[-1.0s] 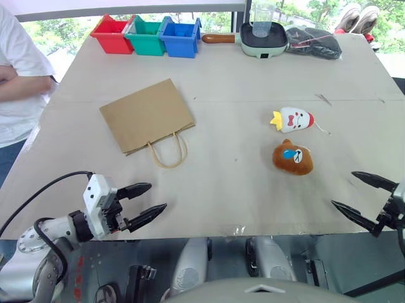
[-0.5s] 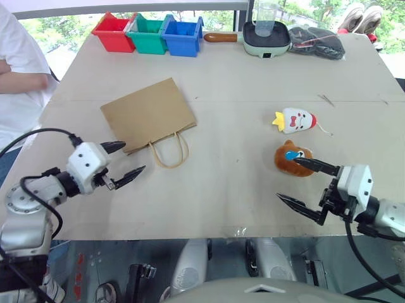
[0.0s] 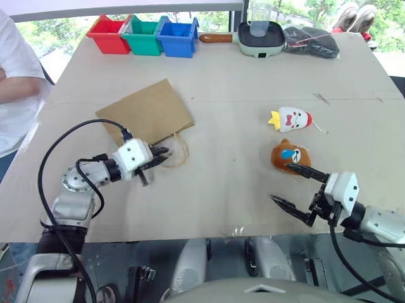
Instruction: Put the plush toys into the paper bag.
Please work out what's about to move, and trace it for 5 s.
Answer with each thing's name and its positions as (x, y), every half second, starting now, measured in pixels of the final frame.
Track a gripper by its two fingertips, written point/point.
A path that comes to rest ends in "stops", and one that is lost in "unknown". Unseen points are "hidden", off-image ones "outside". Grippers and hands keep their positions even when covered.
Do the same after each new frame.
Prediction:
brown paper bag: (147, 117) (178, 149) (167, 149) (165, 147) (168, 144) (169, 144) (182, 145) (195, 146) (193, 156) (208, 136) (201, 129)
brown bear plush: (292, 157) (292, 157) (292, 157) (292, 157) (292, 157) (293, 158) (289, 146) (219, 138) (210, 150) hidden hidden
left gripper: (169, 149)/(168, 157) (206, 134)/(208, 136) (205, 117)/(206, 120) (165, 89)/(166, 92) (176, 95)/(177, 97) (192, 106)/(193, 109) (202, 110)/(203, 112) (222, 105)/(224, 108) (209, 108)/(211, 111) (203, 94)/(205, 96) (191, 108)/(192, 111)
right gripper: (285, 165)/(270, 195) (222, 145)/(220, 150) (187, 160)/(186, 163) (189, 155)/(188, 158) (234, 152)/(229, 162) (288, 152)/(277, 171) (297, 146)/(294, 156) (221, 131)/(221, 139) (213, 139)/(219, 167) (281, 83)/(270, 110) (297, 102)/(289, 119)

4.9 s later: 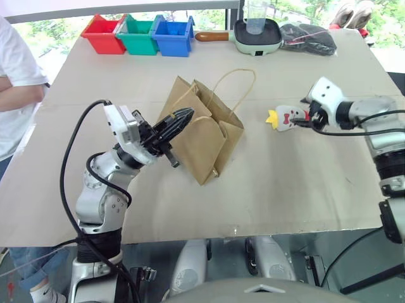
brown paper bag: (201, 129) (201, 129) (201, 129) (202, 130) (205, 132) (204, 133) (205, 130) (203, 121) (203, 121) (204, 120) (200, 115)
brown bear plush: hidden hidden hidden hidden hidden (204, 125) (213, 120) (221, 113) (219, 115) (217, 117) (208, 110)
white plush with red cap and yellow star: (289, 118) (282, 116) (268, 41) (217, 108) (215, 124) (211, 132) (213, 128) (209, 121) (206, 123) (203, 125) (193, 117)
left gripper: (192, 109)/(194, 111) (184, 107)/(185, 109) (188, 109)/(190, 111) (190, 117)/(192, 119) (182, 128)/(185, 131) (171, 128)/(174, 131) (158, 97)/(160, 100) (146, 65)/(149, 70) (150, 90)/(157, 99) (155, 114)/(166, 128) (172, 126)/(193, 144)
right gripper: (300, 101)/(290, 121) (287, 108)/(284, 114) (282, 28)/(272, 42) (229, 90)/(225, 99) (265, 68)/(255, 81) (294, 63)/(280, 71) (252, 57)/(246, 63) (228, 46)/(226, 50) (226, 83)/(224, 87) (224, 119)/(222, 124) (206, 133)/(204, 138)

